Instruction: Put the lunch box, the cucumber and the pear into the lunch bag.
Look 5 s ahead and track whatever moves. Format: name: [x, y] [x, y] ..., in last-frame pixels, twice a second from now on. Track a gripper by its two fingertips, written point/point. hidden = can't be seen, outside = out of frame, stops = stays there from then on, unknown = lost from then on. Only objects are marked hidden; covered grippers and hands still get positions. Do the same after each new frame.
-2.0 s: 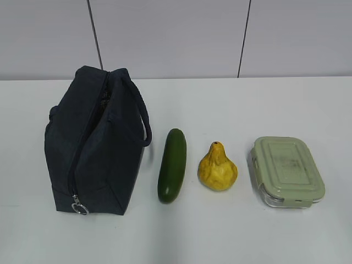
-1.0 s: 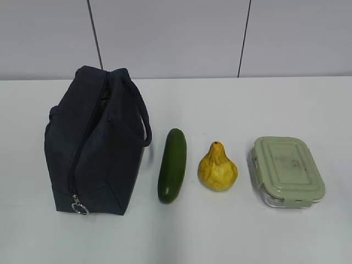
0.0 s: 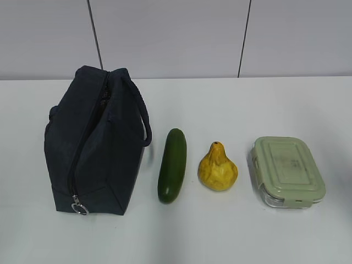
robot's right gripper: outside [349, 99]/outside [323, 124]/[350, 125] [327, 147]/[351, 150] [324, 146]/[348, 149] [317, 152]/[337, 157] [307, 162]/[325, 168] [297, 163]/[316, 170] [291, 167]/[310, 176] [292, 168]/[310, 176] [294, 169]/[306, 175]

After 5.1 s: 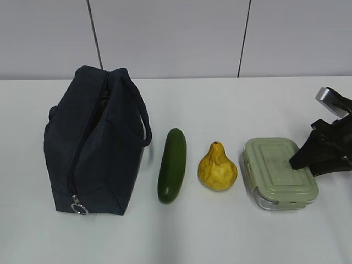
green-lidded lunch box: [281, 174] [281, 174] [281, 174] [280, 174] [279, 174] [277, 175] [275, 176] [273, 176] [273, 175] [272, 173] [274, 168]
robot's right gripper: [294, 169]/[306, 175] [293, 169]/[309, 177] [290, 167]/[305, 174] [289, 166]/[304, 173] [282, 170]/[296, 180] [283, 171]/[295, 180] [283, 172]/[294, 180] [284, 171]/[294, 178] [283, 170]/[294, 178] [282, 167]/[292, 175] [286, 161]/[296, 168]

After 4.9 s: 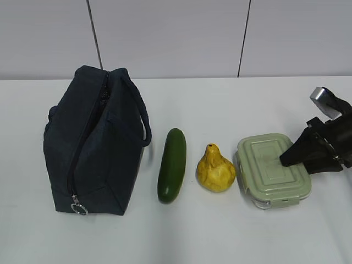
dark blue lunch bag: [96, 142] [96, 142] [96, 142] [96, 142] [96, 142] [95, 142] [97, 134] [104, 130] [108, 133] [112, 132] [122, 131]
green-lidded lunch box: [273, 170] [278, 162] [278, 162] [278, 162] [278, 162] [278, 162] [277, 161] [276, 159] [278, 145] [277, 119] [268, 102]
robot's left gripper: outside outside outside outside/[3, 74] [55, 87]/[68, 84] [68, 108]/[79, 105] [77, 97]/[77, 97] [99, 96]/[99, 96] [101, 96]/[101, 96] [102, 95]/[102, 95] [114, 94]/[114, 94]
robot's right gripper: [283, 164]/[294, 172] [287, 155]/[298, 162] [287, 155]/[298, 162] [287, 155]/[298, 162] [287, 155]/[298, 162] [287, 155]/[298, 162] [287, 155]/[298, 162] [286, 153]/[297, 160] [287, 143]/[298, 150] [289, 111]/[299, 119] [284, 94]/[293, 104]

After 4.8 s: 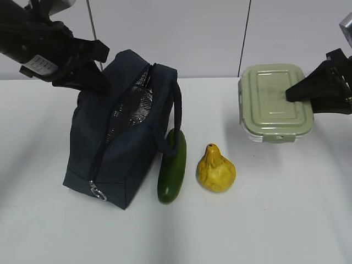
dark blue lunch bag: [120, 130] [124, 134] [124, 132] stops
green-lidded lunch box: [276, 103] [251, 99] [208, 79] [179, 65] [171, 74] [171, 96] [174, 109] [167, 117] [152, 112] [141, 121] [136, 127]
robot's left gripper: [109, 91]/[109, 91] [115, 95]/[115, 95] [116, 93]/[116, 93] [116, 92]/[116, 92] [116, 92]/[116, 92] [118, 90]/[118, 90] [120, 88]/[120, 88] stops
robot's right gripper: [286, 97]/[296, 107] [260, 93]/[269, 104] [218, 82]/[227, 94] [190, 58]/[201, 70] [174, 59]/[188, 70] [182, 91]/[197, 99] [178, 105]/[195, 111] [172, 113]/[188, 118] [156, 107]/[173, 112] [144, 119]/[161, 124] [138, 121]/[155, 125]

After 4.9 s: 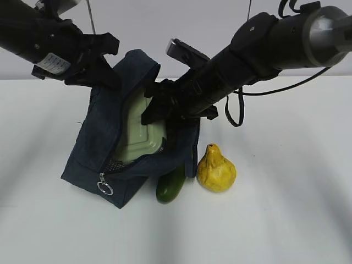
dark blue lunch bag: [127, 131] [122, 132] [120, 132] [120, 132] [117, 133] [114, 135] [112, 135] stops
green-lidded lunch box: [137, 125] [128, 134] [124, 138] [126, 141] [127, 142] [124, 141] stops
yellow pear: [216, 170] [216, 170] [216, 170] [216, 170] [216, 170] [216, 170] [216, 170] [216, 170] [216, 171] [219, 167] [223, 141]
robot's left gripper: [121, 87]/[121, 87] [121, 87]/[121, 87] [121, 87]/[121, 87] [120, 89]/[120, 89] [117, 91]/[117, 91] [110, 98]/[111, 98] [105, 101]/[105, 101] stops
robot's right gripper: [141, 122]/[158, 126] [121, 125]/[139, 126] [124, 132]/[143, 132] [135, 122]/[159, 120] [184, 120]/[205, 110] [213, 127]/[229, 118] [208, 147]/[223, 138] [197, 159]/[215, 149] [198, 162]/[213, 153] [204, 163]/[215, 156] [211, 131]/[223, 123]

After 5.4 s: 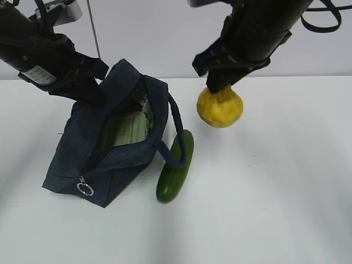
dark blue lunch bag: [111, 135] [111, 135] [112, 134] [112, 134] [108, 137] [93, 140] [86, 141] [83, 141] stops
green-lidded lunch box: [122, 140] [122, 140] [124, 141] [124, 141] [114, 144] hidden hidden hidden hidden hidden hidden
yellow pear: [220, 104] [145, 91] [141, 121] [142, 127] [135, 124] [111, 122] [103, 123] stops
green cucumber: [175, 166] [175, 166] [175, 166] [175, 166] [175, 166] [175, 166] [175, 166] [175, 166] [175, 166] [185, 167] [193, 168]
robot's left gripper: [105, 103]/[105, 103] [106, 100]/[106, 100] [107, 99]/[107, 99] [107, 100]/[107, 100] [100, 107]/[100, 107] [64, 118]/[64, 118] [50, 124]/[50, 124] [45, 126]/[45, 126] stops
robot's right gripper: [206, 89]/[219, 83] [139, 71]/[153, 70] [132, 97]/[149, 95] [144, 69]/[170, 62] [204, 93]/[223, 85] [195, 128]/[210, 123] [173, 135]/[193, 132] [169, 137]/[192, 142] [170, 150]/[191, 156] [177, 154]/[198, 157] [185, 156]/[207, 158]

